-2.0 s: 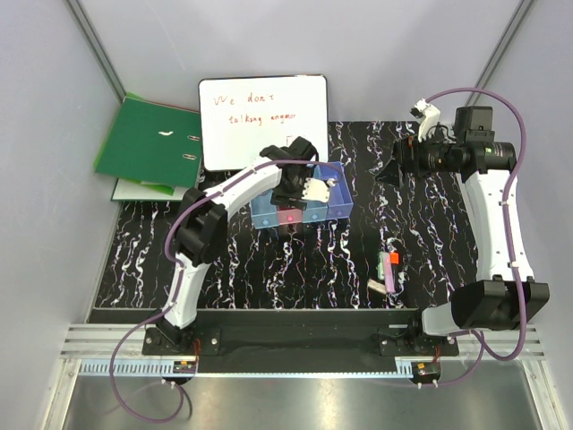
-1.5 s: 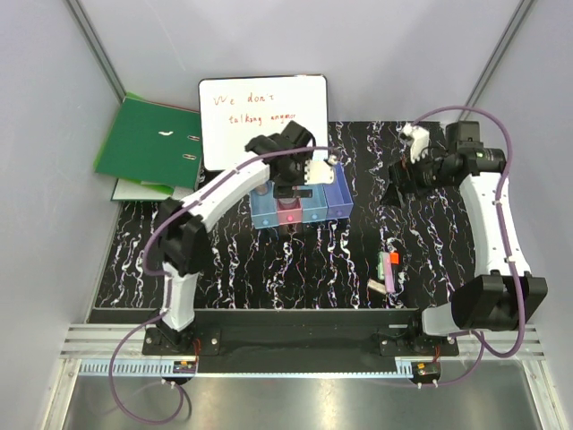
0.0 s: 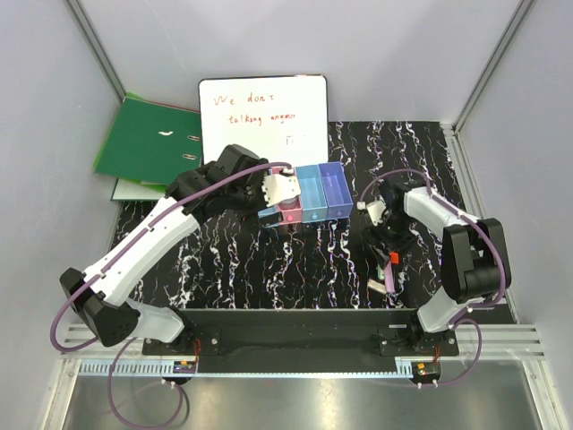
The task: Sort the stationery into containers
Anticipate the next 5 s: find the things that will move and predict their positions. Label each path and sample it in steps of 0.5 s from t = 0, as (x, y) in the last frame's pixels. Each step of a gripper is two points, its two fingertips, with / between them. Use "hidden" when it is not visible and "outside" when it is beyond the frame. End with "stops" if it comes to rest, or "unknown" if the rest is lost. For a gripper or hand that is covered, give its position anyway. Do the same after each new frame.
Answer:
pink highlighter: (388, 272) (388, 272) (388, 272) (394, 275) (388, 252) (371, 199) (344, 183) (336, 187) (333, 190) stops
right gripper: (377, 255)/(391, 262) (378, 257)/(392, 263) (380, 263)/(393, 264) (384, 266)/(391, 261) (378, 243)/(386, 239) (363, 192)/(370, 188) (337, 176)/(345, 174) (330, 181)/(339, 178) (331, 178)/(342, 178) (334, 178)/(347, 181) (367, 222)/(382, 232)

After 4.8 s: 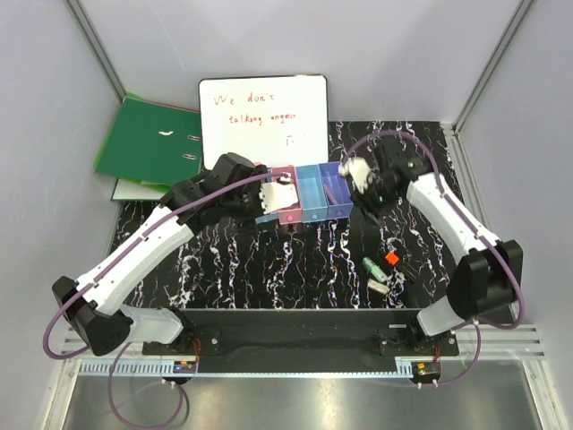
black highlighter with orange cap: (402, 267) (402, 267) (403, 266) (403, 253) (401, 260) (401, 261) (401, 261) (401, 261) (401, 261) (390, 248) (373, 223)
right gripper: (362, 213)/(376, 222) (377, 238)/(393, 248) (392, 259)/(402, 260) (396, 246)/(402, 241) (391, 230)/(399, 226) (395, 254)/(398, 243) (396, 268)/(397, 252) (396, 271)/(397, 254) (398, 267)/(399, 256) (387, 251)/(389, 242) (370, 222)/(375, 215)

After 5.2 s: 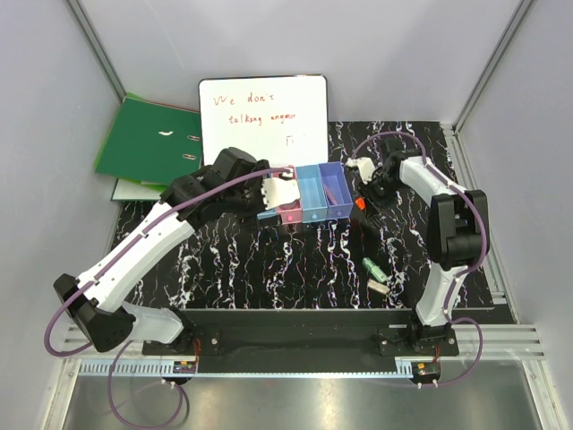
black highlighter with orange cap: (367, 213) (362, 185) (337, 190) (332, 188) (334, 186) stops
left gripper: (270, 222)/(268, 193) (269, 223)/(266, 194) (264, 227)/(262, 199) (263, 228)/(261, 200) (263, 228)/(261, 200) (262, 227)/(261, 199) (262, 226)/(261, 197) (262, 227)/(261, 198) (263, 235)/(262, 207) (265, 247)/(264, 218) (266, 248)/(265, 219)
right gripper: (364, 211)/(371, 205) (359, 184)/(366, 179) (333, 189)/(341, 185) (328, 188)/(336, 184) (330, 187)/(338, 182) (331, 186)/(340, 182) (328, 186)/(342, 183) (331, 186)/(346, 188) (354, 209)/(370, 219) (370, 255)/(390, 264) (369, 263)/(385, 264)

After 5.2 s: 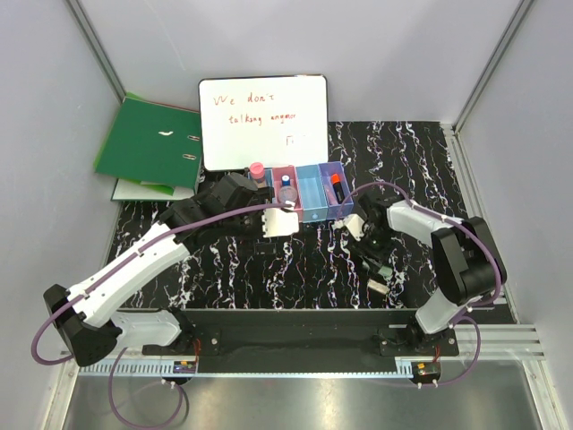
small green highlighter: (377, 268) (368, 248) (357, 227) (338, 199) (314, 169) (306, 183) (307, 188) stops
left gripper: (266, 248)/(265, 219) (264, 247)/(263, 218) (262, 245)/(261, 217) (258, 247)/(257, 219) (253, 252)/(252, 223) (253, 252)/(252, 223) (253, 252)/(252, 223) (252, 251)/(252, 222) (253, 252)/(252, 223) (257, 254)/(257, 225) (259, 253)/(259, 225)
right gripper: (369, 265)/(383, 264) (364, 248)/(371, 243) (354, 227)/(361, 223) (336, 199)/(343, 195) (313, 170)/(321, 167) (304, 184)/(312, 180) (305, 188)/(313, 184) (303, 187)/(315, 186) (307, 176)/(320, 176) (346, 230)/(366, 238) (366, 274)/(393, 284)

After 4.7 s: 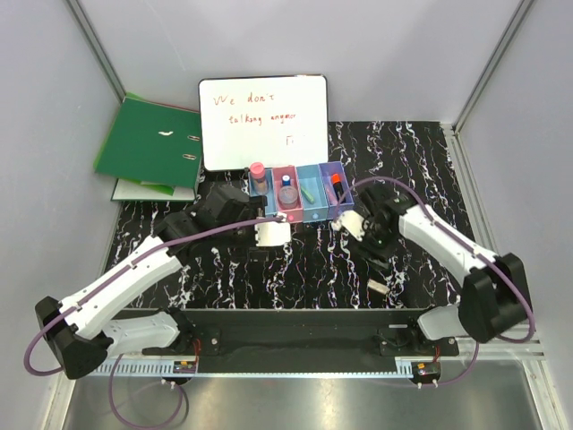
beige eraser: (378, 287) hidden (378, 287) (378, 286) (370, 271) (358, 244) (349, 213) (344, 199) hidden hidden hidden
left gripper: (259, 254)/(259, 226) (260, 253)/(260, 224) (263, 247)/(263, 218) (263, 246)/(263, 218) (263, 246)/(263, 217) (283, 228)/(273, 204) (307, 218)/(302, 193) (328, 213)/(326, 186) (337, 206)/(334, 184) (343, 200)/(339, 182) (345, 197)/(342, 183)
right gripper: (363, 254)/(386, 265) (368, 285)/(397, 295) (369, 284)/(393, 291) (377, 287)/(384, 281) (371, 274)/(376, 266) (360, 247)/(365, 240) (350, 217)/(354, 210) (346, 202)/(350, 195) (348, 199)/(351, 192) stops

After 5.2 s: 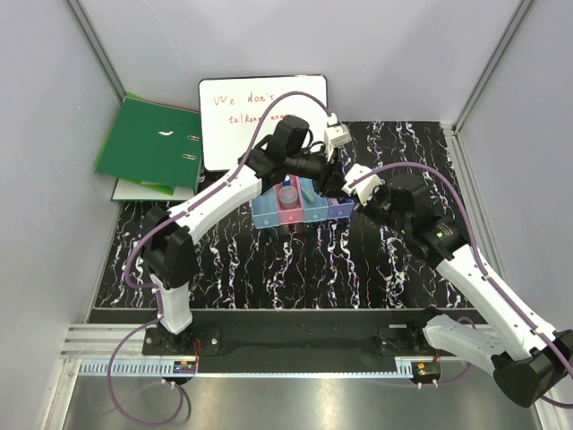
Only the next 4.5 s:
left gripper: (346, 196)/(343, 184) (344, 193)/(343, 187) (336, 194)/(335, 188) (310, 197)/(311, 190) (305, 191)/(307, 184) (310, 198)/(311, 187) (310, 193)/(309, 173) (291, 179)/(283, 158) (197, 240)/(204, 216) (199, 249)/(202, 236)
right gripper: (348, 196)/(352, 189) (348, 195)/(352, 188) (348, 212)/(359, 191) (354, 217)/(370, 199) (355, 218)/(370, 200) (353, 220)/(369, 202) (356, 220)/(372, 209) (362, 218)/(379, 230) (381, 214)/(393, 226) (388, 211)/(396, 230)

